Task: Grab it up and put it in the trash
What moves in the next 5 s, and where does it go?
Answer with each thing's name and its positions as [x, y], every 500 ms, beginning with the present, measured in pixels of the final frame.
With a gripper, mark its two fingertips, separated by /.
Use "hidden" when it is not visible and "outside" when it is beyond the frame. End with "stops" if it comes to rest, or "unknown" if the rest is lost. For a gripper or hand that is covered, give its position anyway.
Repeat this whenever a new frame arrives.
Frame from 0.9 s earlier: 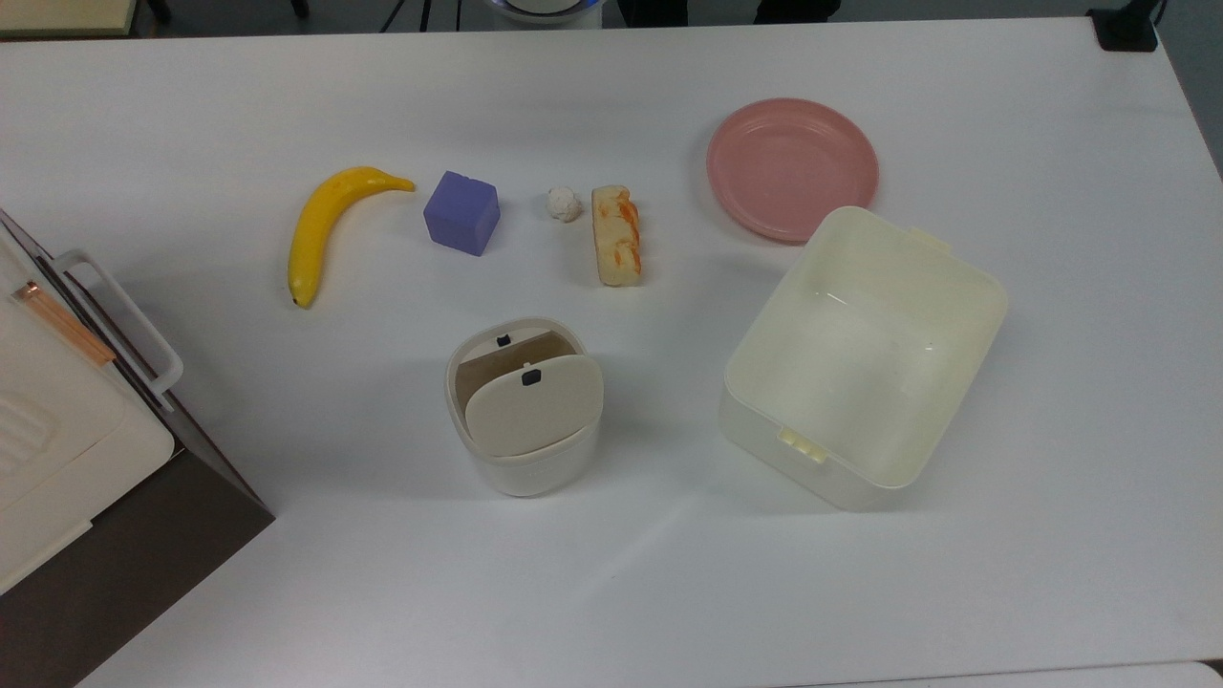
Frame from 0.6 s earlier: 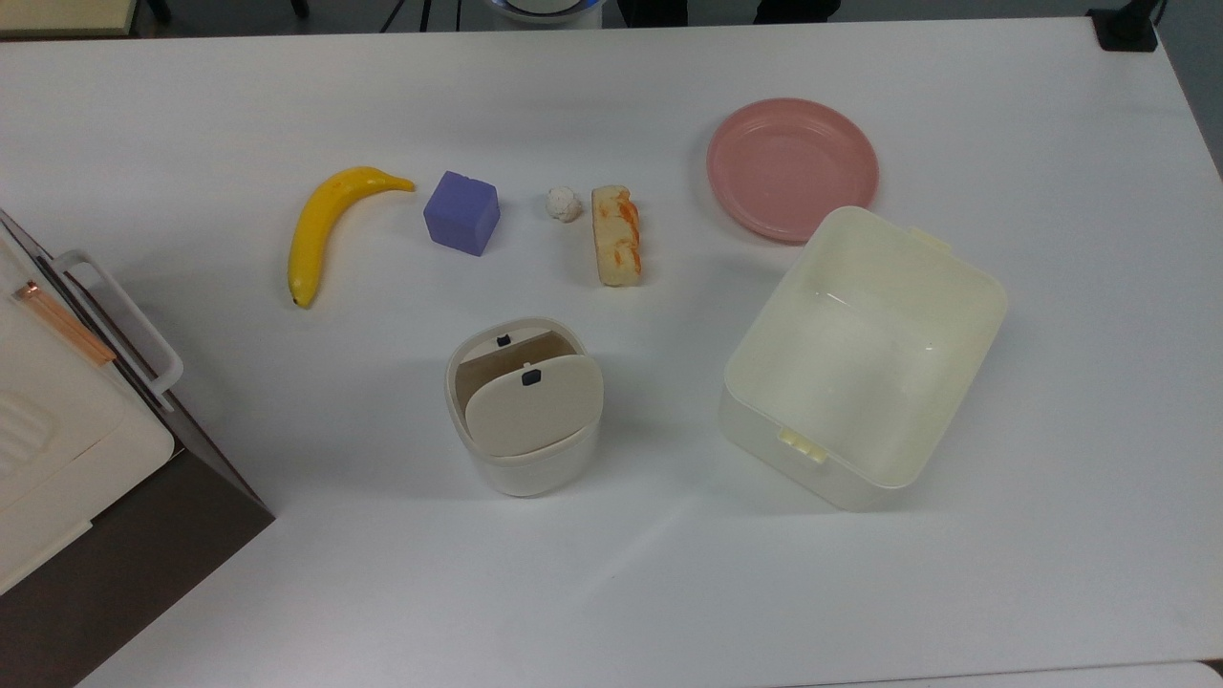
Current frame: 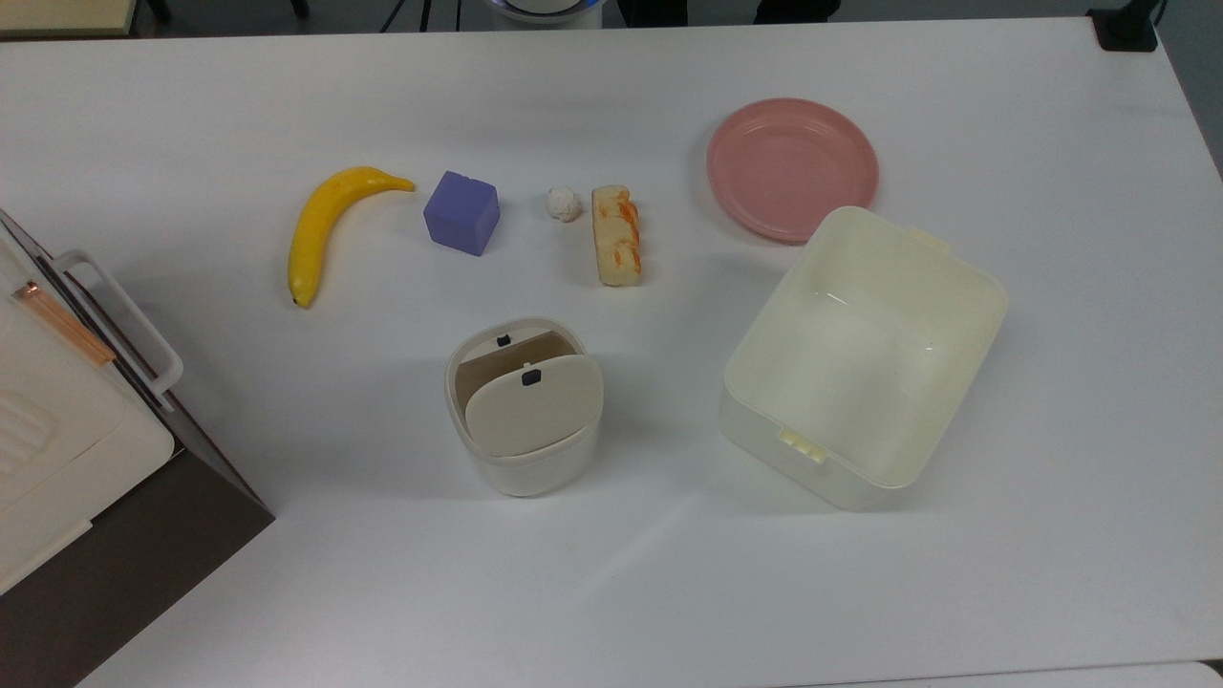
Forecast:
black robot gripper: outside outside outside outside outside outside outside [428, 32]/[533, 46] [422, 82]/[521, 94] [441, 131]/[532, 137] [487, 173]/[568, 175]

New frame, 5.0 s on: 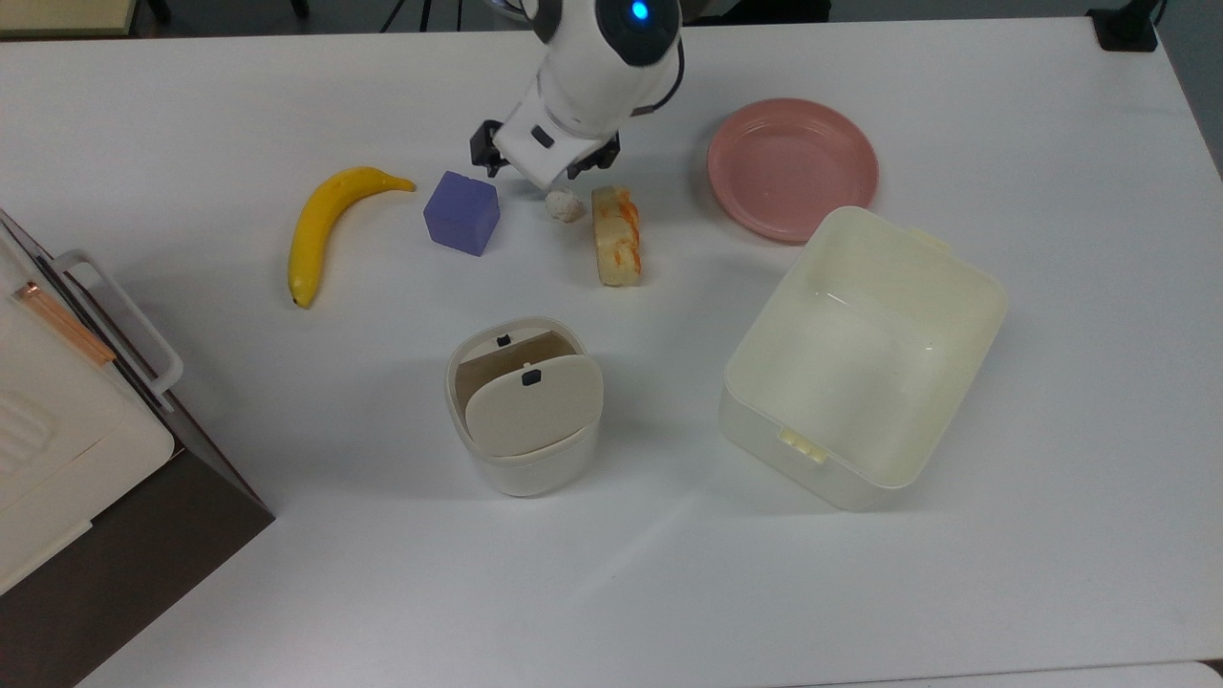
white crumpled paper ball: [564, 203] [564, 203] [564, 203] [552, 207] [531, 217] [471, 212] [476, 275] [479, 328] [493, 351] hidden hidden
toasted bread piece: [617, 235] [618, 235] [624, 239] [611, 237] [601, 254] [565, 265] stops
black robot gripper: [491, 176]/[571, 178] [505, 190]/[585, 194] [539, 202]/[616, 204] [529, 210]/[586, 212] [514, 215]/[550, 219] [459, 201]/[488, 209] [465, 267]/[495, 279] [471, 322]/[502, 337] [487, 347]/[516, 364] [457, 325]/[544, 358] [362, 148]/[463, 193]

